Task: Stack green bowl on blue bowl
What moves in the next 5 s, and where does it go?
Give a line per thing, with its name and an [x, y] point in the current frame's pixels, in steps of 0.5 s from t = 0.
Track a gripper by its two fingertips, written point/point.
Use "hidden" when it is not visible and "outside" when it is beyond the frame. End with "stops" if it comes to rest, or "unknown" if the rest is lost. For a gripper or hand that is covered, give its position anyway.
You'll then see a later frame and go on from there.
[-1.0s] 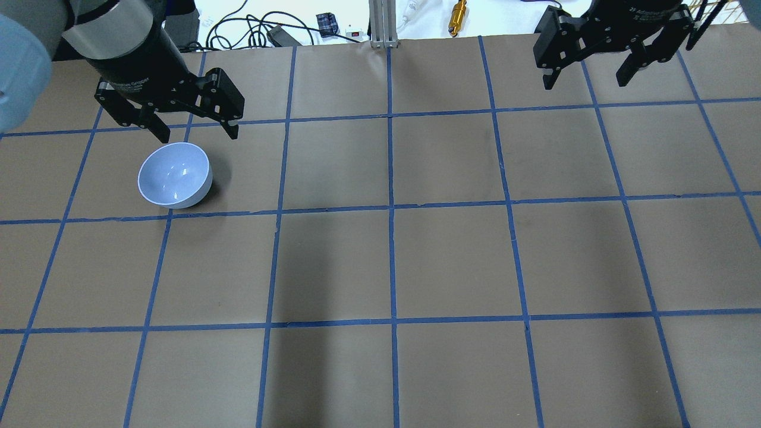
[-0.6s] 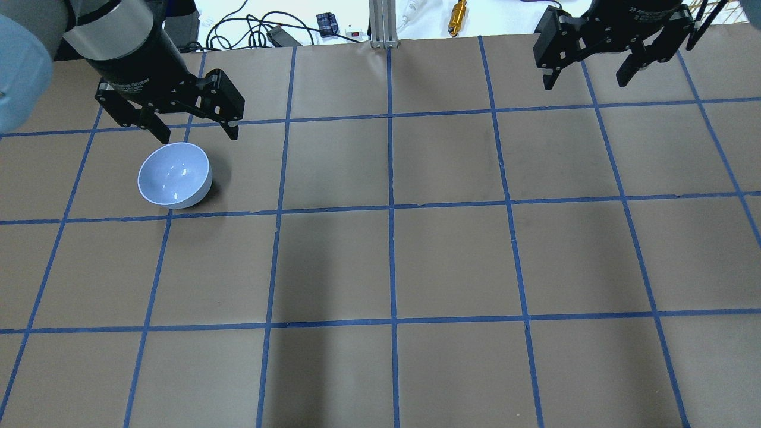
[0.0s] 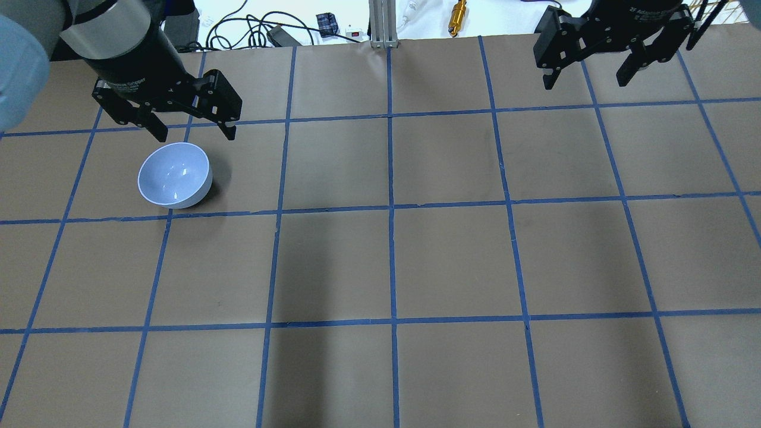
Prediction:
robot's left gripper: [169, 137]/[232, 135] [128, 145]/[189, 150] [38, 156]/[88, 170] outside outside outside outside outside outside outside outside

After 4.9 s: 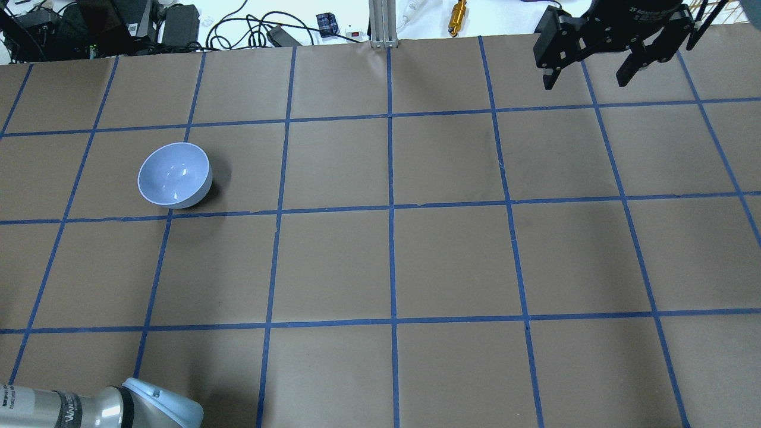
green bowl: hidden hidden hidden hidden [31, 118] [111, 122] [152, 143] [165, 163] [171, 172] stops
robot's left gripper: outside outside outside outside [20, 153]/[18, 156] [113, 149]/[112, 152] [151, 180]/[150, 183] [161, 195]/[160, 198] [156, 173]/[152, 200] [122, 130]/[124, 175] [125, 107]/[153, 145]

